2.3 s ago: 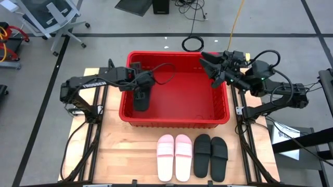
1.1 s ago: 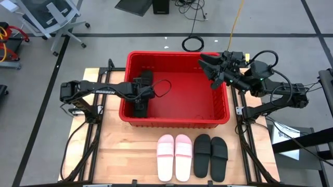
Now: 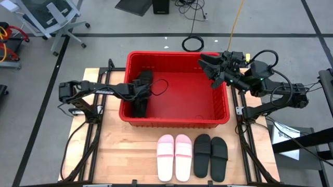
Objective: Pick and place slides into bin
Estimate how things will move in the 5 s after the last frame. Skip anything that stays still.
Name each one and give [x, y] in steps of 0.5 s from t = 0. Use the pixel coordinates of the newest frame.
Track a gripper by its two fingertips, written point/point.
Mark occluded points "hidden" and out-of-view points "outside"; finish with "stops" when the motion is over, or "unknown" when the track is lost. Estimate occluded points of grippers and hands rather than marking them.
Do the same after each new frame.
robot's left gripper: [141, 95]/[141, 96] [141, 92]/[142, 97] [139, 92]/[140, 99] [139, 96]/[140, 103] [137, 93]/[138, 100] [138, 97]/[139, 104] [149, 94]/[150, 100] [147, 85]/[147, 92] [134, 74]/[133, 83] [139, 84]/[138, 95] [147, 99]/[149, 112]
robot's right gripper: [199, 60]/[200, 55] [199, 60]/[200, 55] [199, 60]/[200, 55] [199, 60]/[200, 55] [199, 60]/[200, 55] [199, 60]/[200, 55] [199, 60]/[200, 55] [201, 57]/[202, 53] [205, 54]/[205, 50] [202, 57]/[201, 53] [201, 77]/[196, 71]

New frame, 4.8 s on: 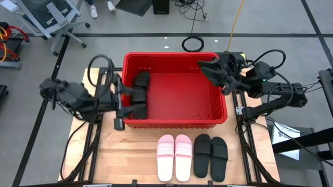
robot's left gripper: [145, 92]/[146, 104] [149, 111]/[152, 123] [153, 129]/[158, 141] [163, 144]/[168, 155] [164, 151]/[165, 161] [169, 155]/[168, 163] [170, 151]/[169, 159] [167, 146]/[166, 154] [167, 141]/[167, 148] [166, 146]/[166, 147] [166, 148]/[166, 149]
robot's right gripper: [202, 68]/[198, 63] [199, 89]/[194, 82] [199, 98]/[194, 90] [200, 106]/[194, 98] [202, 115]/[196, 107] [194, 122]/[188, 114] stops

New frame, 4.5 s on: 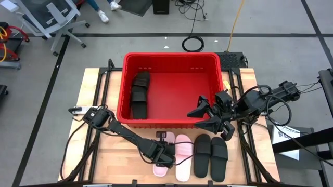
pink slide: [164, 154] [161, 159] [158, 164] [151, 164] [147, 130] [147, 104] [151, 92] [156, 81] [159, 81] [160, 85] [160, 84]
robot's left gripper: [166, 146]/[166, 147] [166, 148]/[166, 149] [165, 151]/[165, 151] [160, 151]/[160, 151] [156, 123]/[156, 124] [149, 83]/[149, 83] [149, 62]/[149, 64] [157, 63]/[157, 64] [160, 68]/[161, 69] [162, 76]/[162, 77] [160, 73]/[160, 74]
robot's right gripper: [195, 124]/[189, 116] [195, 124]/[189, 116] [193, 120]/[188, 112] [188, 103]/[186, 95] [191, 78]/[190, 71] [193, 62]/[193, 57] [193, 61]/[193, 55] [198, 58]/[198, 52] [215, 53]/[215, 46] [214, 55]/[214, 48] [213, 55]/[213, 48]

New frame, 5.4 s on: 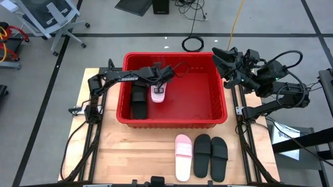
robot's left gripper: [161, 76]/[161, 77] [159, 74]/[159, 75] [158, 80]/[158, 81] [158, 77]/[159, 78] [160, 78]/[161, 81] [157, 74]/[159, 80] [159, 73]/[161, 79] [158, 73]/[160, 79] [158, 77]/[159, 83] [159, 80]/[160, 86] [157, 77]/[158, 83]
robot's right gripper: [213, 55]/[213, 49] [213, 55]/[213, 49] [213, 55]/[212, 49] [210, 56]/[209, 51] [208, 59]/[207, 53] [208, 60]/[207, 54] [208, 60]/[206, 54] [208, 60]/[207, 54] [206, 60]/[205, 55] [203, 65]/[201, 59] [202, 65]/[201, 59]

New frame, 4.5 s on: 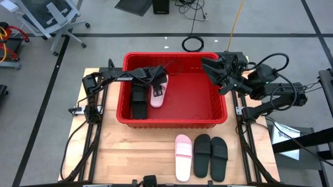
robot's left gripper: [159, 80]/[160, 86] [157, 77]/[158, 83] [161, 75]/[162, 82] [167, 77]/[168, 83] [164, 77]/[166, 83] [163, 78]/[165, 83] [167, 76]/[168, 82] [167, 78]/[169, 85] [167, 105]/[166, 114] [167, 118]/[167, 128] [173, 140]/[173, 150]
robot's right gripper: [203, 65]/[201, 59] [202, 65]/[201, 59] [202, 66]/[201, 60] [202, 71]/[201, 64] [202, 70]/[201, 64] [202, 70]/[200, 64] [196, 73]/[195, 67] [199, 71]/[198, 64] [195, 72]/[194, 65] [202, 82]/[198, 74] [202, 100]/[197, 91]

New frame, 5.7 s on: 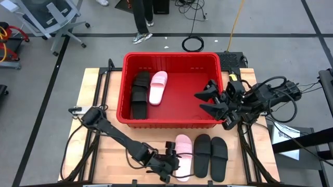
pink slide: [183, 157] [183, 157] [183, 157] [183, 157] [183, 156] [183, 153] [183, 150] [182, 150] [179, 154] [176, 156] [174, 158]
robot's left gripper: [181, 158]/[180, 166] [186, 151]/[185, 159] [183, 151]/[181, 159] [184, 151]/[181, 159] [182, 144]/[181, 152] [182, 141]/[181, 148] [183, 142]/[183, 144] [182, 146]/[182, 146] [178, 145]/[178, 145] stops
robot's right gripper: [201, 104]/[196, 95] [200, 104]/[195, 95] [199, 105]/[194, 96] [200, 106]/[195, 97] [193, 110]/[188, 101] [194, 109]/[189, 100] [194, 103]/[189, 94] [194, 102]/[190, 93] [195, 102]/[191, 93] [204, 97]/[199, 87] [206, 89]/[204, 79]

